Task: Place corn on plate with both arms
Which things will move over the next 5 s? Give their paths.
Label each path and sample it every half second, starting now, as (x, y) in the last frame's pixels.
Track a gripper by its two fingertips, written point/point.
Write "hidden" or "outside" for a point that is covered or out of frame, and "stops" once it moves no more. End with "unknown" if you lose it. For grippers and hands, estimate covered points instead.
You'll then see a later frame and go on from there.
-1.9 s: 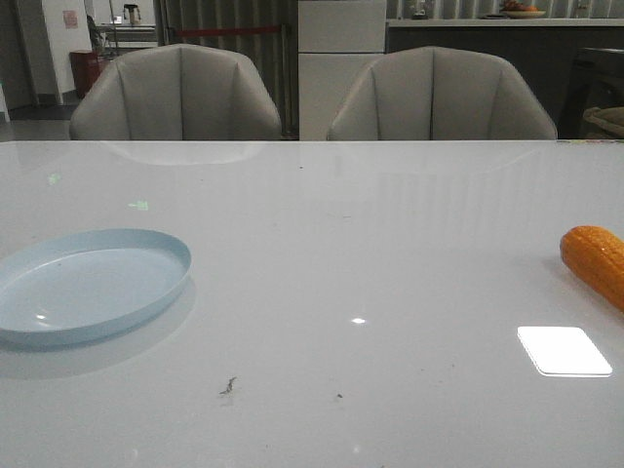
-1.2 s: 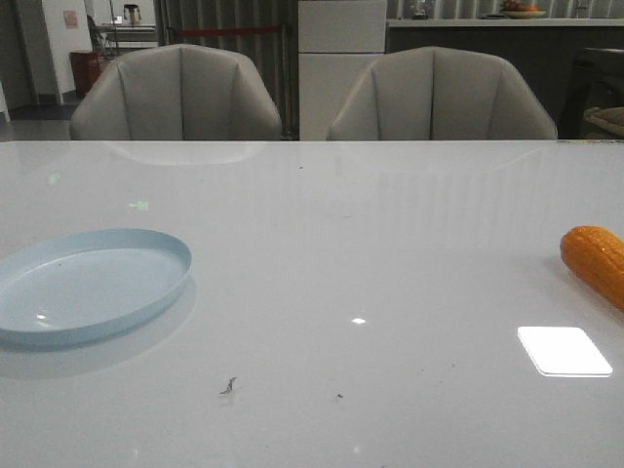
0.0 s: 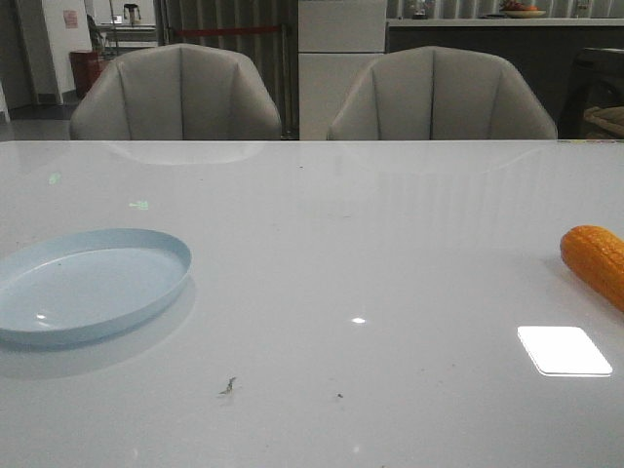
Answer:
light blue plate: (81, 287) (81, 287) (81, 287) (81, 287) (81, 287) (81, 287) (84, 287) (164, 202) (270, 190) (358, 268) (342, 294)
robot's left gripper: outside outside outside outside outside outside/(22, 278) outside/(15, 287) (47, 202)/(60, 198) (184, 162)/(196, 157) (266, 273)/(279, 270) (232, 274)/(263, 273)

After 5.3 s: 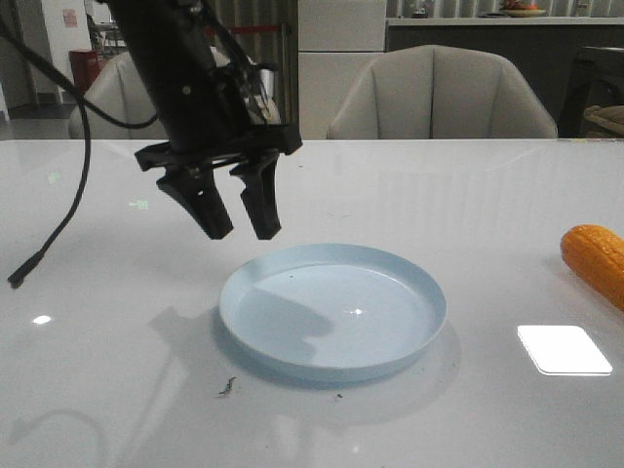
orange corn cob: (614, 272) (614, 272) (614, 272) (614, 272) (614, 272) (614, 272) (562, 197) (458, 231) (344, 298) (342, 306) (342, 306)
robot's left gripper: (231, 242)/(269, 242) (201, 49)/(237, 55) outside outside outside stops
robot's right gripper: outside outside outside outside (612, 235)/outside (593, 273)/outside (555, 210)/(601, 209) (367, 165)/(409, 157) (305, 304)/(346, 284) (295, 298)/(347, 273) (359, 61)/(421, 60)

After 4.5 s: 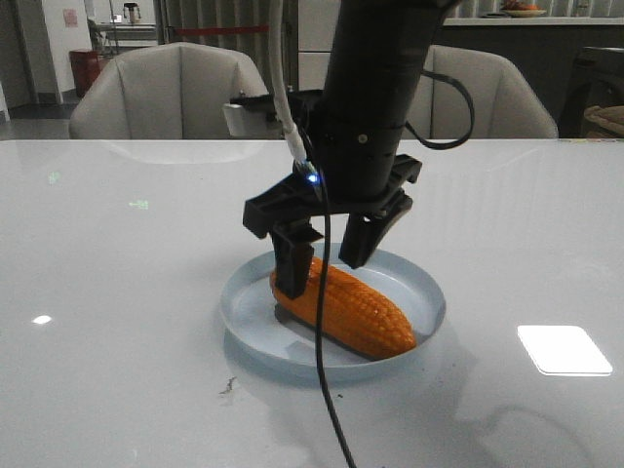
robot's right gripper: (294, 296)/(346, 271) (366, 51)/(428, 51) outside outside outside outside outside outside outside outside outside

